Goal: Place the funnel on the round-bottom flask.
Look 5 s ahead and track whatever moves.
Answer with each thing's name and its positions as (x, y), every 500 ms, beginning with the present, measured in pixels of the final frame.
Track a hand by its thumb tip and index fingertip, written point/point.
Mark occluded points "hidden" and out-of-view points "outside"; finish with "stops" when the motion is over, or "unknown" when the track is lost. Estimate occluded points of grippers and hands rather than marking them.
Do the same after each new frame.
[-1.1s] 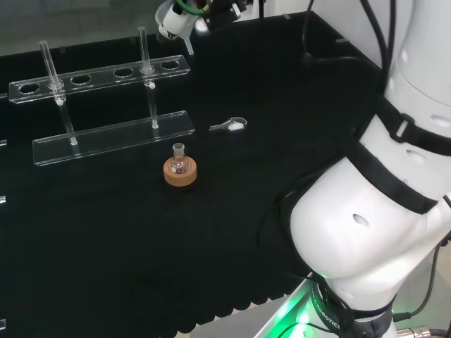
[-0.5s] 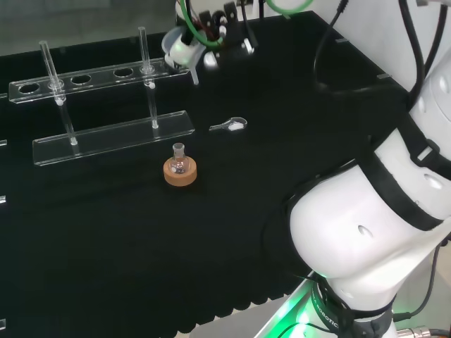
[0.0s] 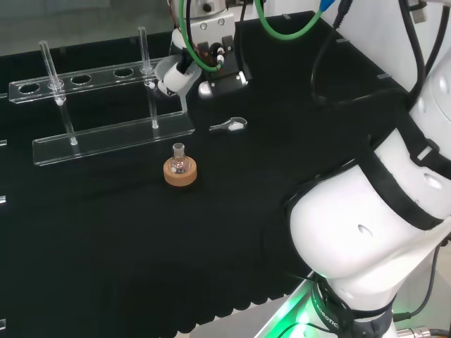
translucent plastic funnel: (177, 80) (173, 102) (171, 115) (175, 118) (176, 120) (174, 126) (174, 132) (176, 134) (177, 135) stops
black and white robot hand: (156, 96)/(171, 73) (153, 118)/(166, 95) (154, 129)/(164, 106) (157, 133)/(168, 109) (158, 135)/(169, 112) (156, 139)/(168, 117) (156, 144)/(168, 123) (159, 146)/(171, 124) (158, 148)/(167, 120) (155, 148)/(160, 114) (146, 143)/(151, 98)

